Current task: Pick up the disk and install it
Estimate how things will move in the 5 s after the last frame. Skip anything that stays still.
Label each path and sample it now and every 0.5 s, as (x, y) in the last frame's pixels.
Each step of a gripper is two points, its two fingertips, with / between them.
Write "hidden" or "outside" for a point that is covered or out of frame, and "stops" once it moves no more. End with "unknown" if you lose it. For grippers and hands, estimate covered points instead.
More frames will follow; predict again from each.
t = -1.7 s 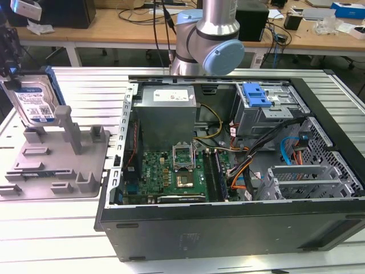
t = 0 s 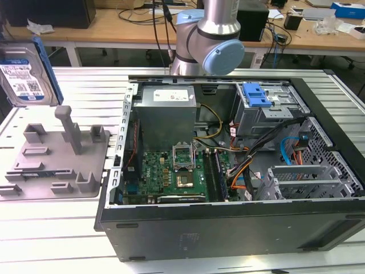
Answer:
hard disk in blue caddy: (26, 74) (21, 63) (16, 51) (10, 38) (10, 37) (16, 38) (25, 41) (34, 45) (40, 49) (47, 55) (55, 60)
gripper: (1, 56)/outside outside outside outside outside outside outside (9, 23)/(2, 30) (15, 28)/(8, 35) (23, 33)/(16, 41) (31, 37)/(24, 45)

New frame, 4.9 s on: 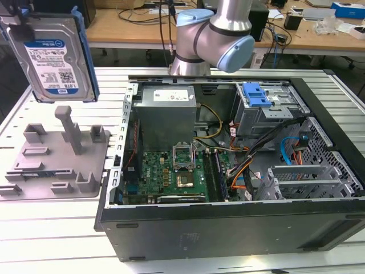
hard disk in blue caddy: (52, 59) (67, 64) (81, 70) (96, 75) (110, 81) (132, 87) (160, 95) (187, 103) (208, 108) (219, 110) (230, 113)
gripper: (29, 36)/(23, 44) (40, 41)/(34, 49) (47, 44)/(41, 52) (63, 49)/(57, 58) (85, 55)/(81, 65) (106, 60)/(103, 71) (138, 68)/(137, 80) (167, 76)/(169, 88) (198, 82)/(201, 96) (217, 85)/(222, 99) (217, 85)/(222, 99)

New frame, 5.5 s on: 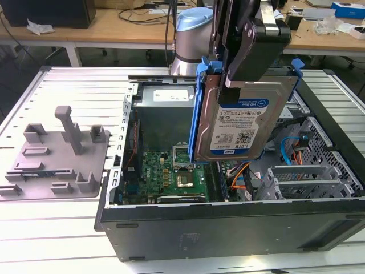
hard disk in blue caddy: (241, 115) (241, 115) (242, 114) (241, 113) (248, 112) (255, 110) (271, 109) (293, 109) (310, 109) (322, 109) (329, 110)
gripper: (218, 85)/(223, 99) (219, 85)/(224, 99) (219, 85)/(225, 99) (219, 83)/(224, 97) (218, 80)/(223, 94) (233, 80)/(239, 93) (249, 80)/(256, 93) (277, 80)/(285, 93) (295, 80)/(305, 93) (315, 80)/(326, 92) (326, 80)/(338, 93)

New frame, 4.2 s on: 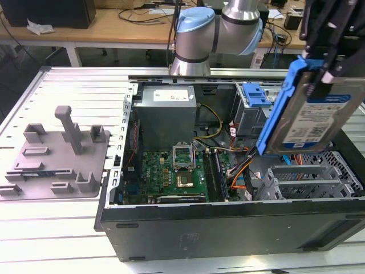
hard disk in blue caddy: (317, 109) (325, 109) (332, 110) (339, 110) (339, 111) (339, 111) (338, 112) (338, 113) (338, 114) stops
gripper: (306, 80)/(316, 92) (322, 80)/(334, 92) (326, 80)/(338, 93) (328, 80)/(340, 93) (326, 80)/(338, 93) (326, 80)/(338, 93) (326, 82)/(338, 94) (328, 83)/(339, 96) (328, 84)/(339, 97) stops

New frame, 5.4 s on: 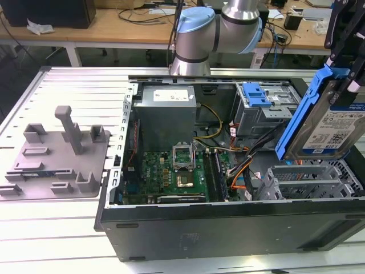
hard disk in blue caddy: (338, 116) (338, 118) (337, 119) (336, 121) (335, 122) (335, 124) (335, 125) (335, 126) (335, 127) stops
gripper: (327, 87)/(338, 100) (327, 88)/(339, 101) (327, 90)/(338, 103) (326, 92)/(336, 106) (325, 94)/(336, 107) (325, 95)/(336, 108) (325, 97)/(336, 110) (325, 98)/(335, 111) (325, 99)/(335, 113) stops

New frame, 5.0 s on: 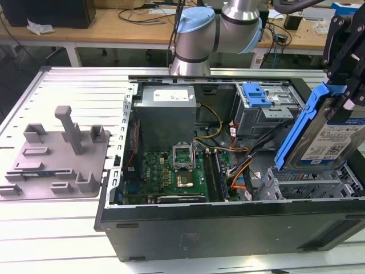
hard disk in blue caddy: (335, 130) (335, 131) (335, 132) (334, 134) (332, 135) (332, 137) (331, 137) (331, 137) (332, 136) stops
gripper: (325, 102)/(336, 116) (325, 103)/(335, 117) (325, 105)/(335, 119) (325, 106)/(335, 120) (323, 109)/(334, 122) (322, 110)/(333, 124) (320, 116)/(330, 130) (322, 110)/(333, 124) stops

